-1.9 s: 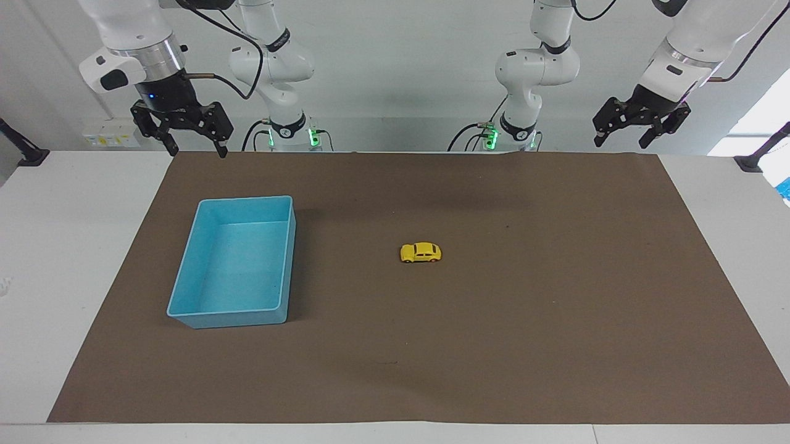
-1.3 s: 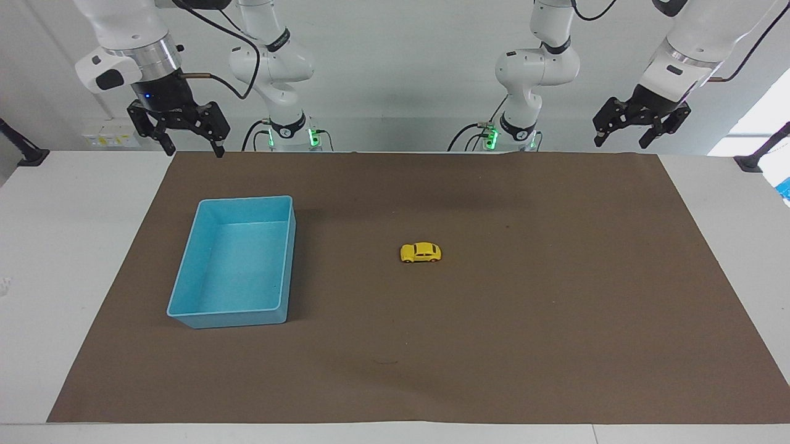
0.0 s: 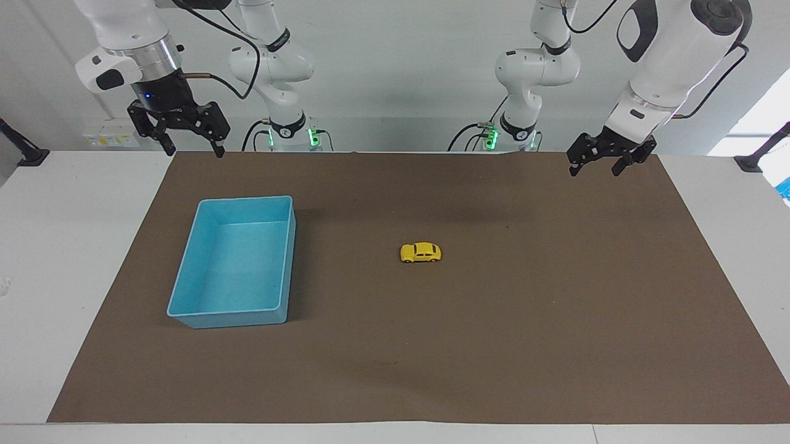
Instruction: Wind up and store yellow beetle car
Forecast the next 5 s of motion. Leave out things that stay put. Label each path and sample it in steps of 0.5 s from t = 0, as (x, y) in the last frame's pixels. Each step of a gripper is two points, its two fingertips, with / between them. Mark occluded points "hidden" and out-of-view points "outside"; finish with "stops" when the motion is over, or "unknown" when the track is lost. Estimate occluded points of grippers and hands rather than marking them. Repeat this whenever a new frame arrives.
yellow beetle toy car: (421, 253) (421, 253) (421, 253) (421, 253) (421, 253) (421, 253) (421, 253) (421, 253) (422, 254) (424, 254) (448, 256)
robot's left gripper: (569, 179)/(607, 177) (548, 197)/(583, 189) (524, 217)/(548, 199) (508, 232)/(514, 204) (467, 248)/(462, 218) (439, 253)/(431, 224) (429, 255)/(421, 227) (422, 263)/(414, 236) (423, 261)/(419, 245) (427, 261)/(423, 247) (451, 262)/(447, 249)

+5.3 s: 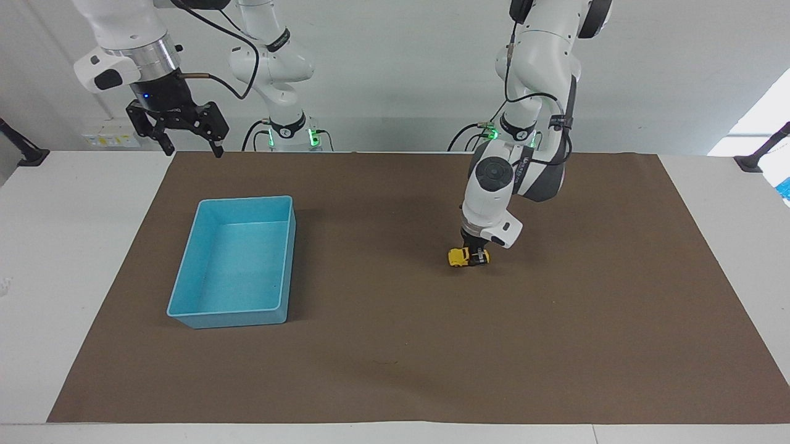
yellow beetle toy car: (469, 258) (478, 259) (432, 259) (353, 261) (315, 261) stops
robot's left gripper: (472, 265)/(468, 251) (486, 273)/(480, 254) (496, 275)/(485, 245) (499, 274)/(488, 244) (513, 281)/(508, 250) (544, 267)/(543, 238) (547, 249)/(566, 227) (559, 232)/(593, 221) (574, 210)/(614, 207) (582, 180)/(624, 180) (585, 155)/(628, 156)
robot's right gripper: (172, 152)/(218, 154) (172, 152)/(218, 154) (172, 152)/(217, 155) (171, 152)/(217, 155) (171, 152)/(217, 155) (171, 152)/(217, 155) (171, 152)/(217, 155) (171, 152)/(217, 154) (175, 151)/(221, 151) (178, 153)/(226, 146) (197, 154)/(243, 137)

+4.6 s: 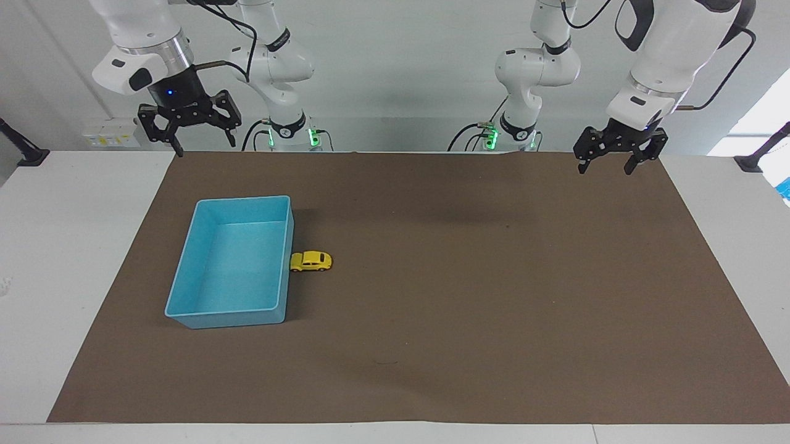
robot's left gripper: (584, 171)/(627, 171) (584, 152)/(626, 153) (585, 146)/(627, 149) (590, 139)/(634, 141) stops
robot's right gripper: (183, 153)/(231, 144) (204, 153)/(248, 135) (227, 153)/(262, 128) (261, 150)/(284, 122) (277, 152)/(286, 123) (283, 162)/(285, 132) (284, 173)/(285, 142) (290, 195)/(289, 164) (288, 222)/(288, 190) (293, 238)/(293, 206) (298, 253)/(298, 222)

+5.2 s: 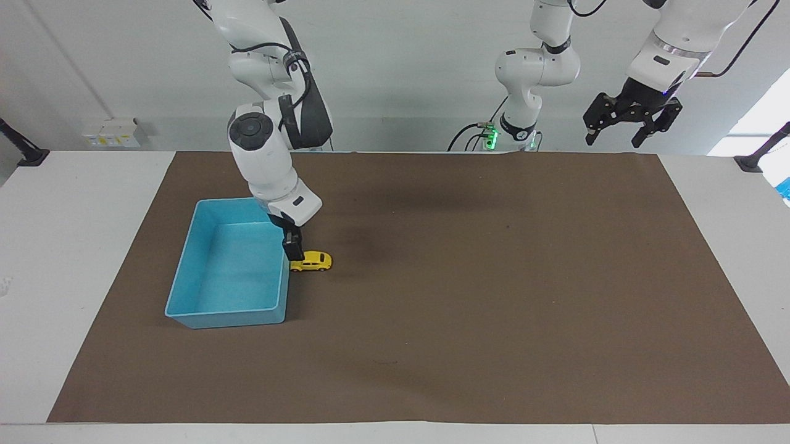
robot's right gripper: (300, 258)/(299, 227) (306, 269)/(305, 238) (312, 274)/(311, 244) (315, 273)/(313, 244) (315, 273)/(313, 245) (313, 272)/(312, 248) (313, 268)/(313, 254) (318, 268)/(318, 255) (322, 269)/(323, 256) (323, 266)/(325, 252) (320, 253)/(322, 238)

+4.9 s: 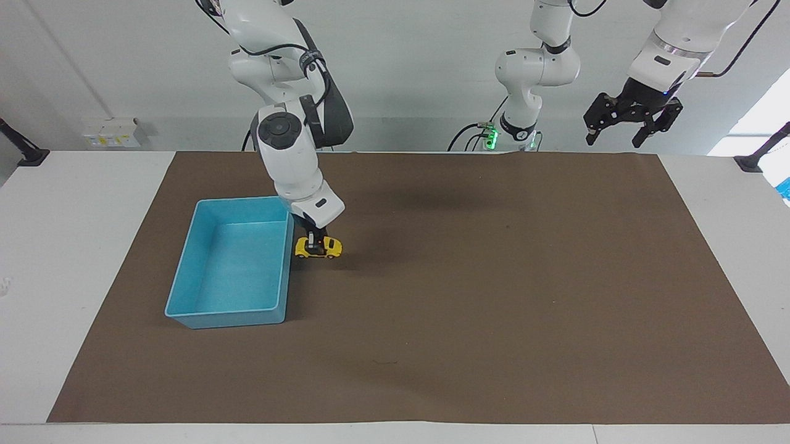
yellow beetle toy car: (318, 248) (305, 247) (282, 245) (255, 244) (245, 242) (238, 246) (240, 250) (243, 257) stops
robot's right gripper: (321, 254)/(323, 239) (306, 253)/(308, 238) (282, 251)/(283, 236) (256, 250)/(257, 235) (244, 248)/(245, 233) (240, 251)/(241, 237) (241, 255)/(242, 241) (244, 261)/(245, 247) (248, 265)/(249, 251) (248, 266)/(249, 252) (247, 270)/(249, 245)

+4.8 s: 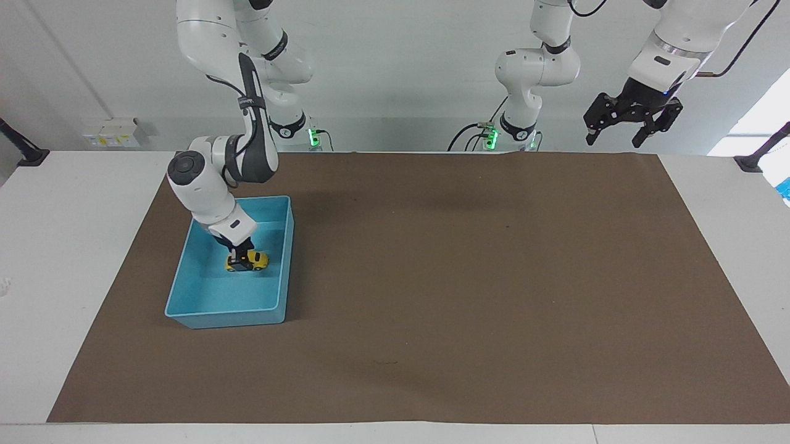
robot's right gripper: (248, 267)/(249, 250) (247, 271)/(248, 243) (244, 273)/(246, 244) (237, 267)/(240, 237) (231, 263)/(234, 232) (230, 262)/(233, 231) (221, 260)/(225, 228) (219, 256)/(223, 224) (216, 243)/(229, 213) (205, 230)/(222, 201) (200, 216)/(229, 189)

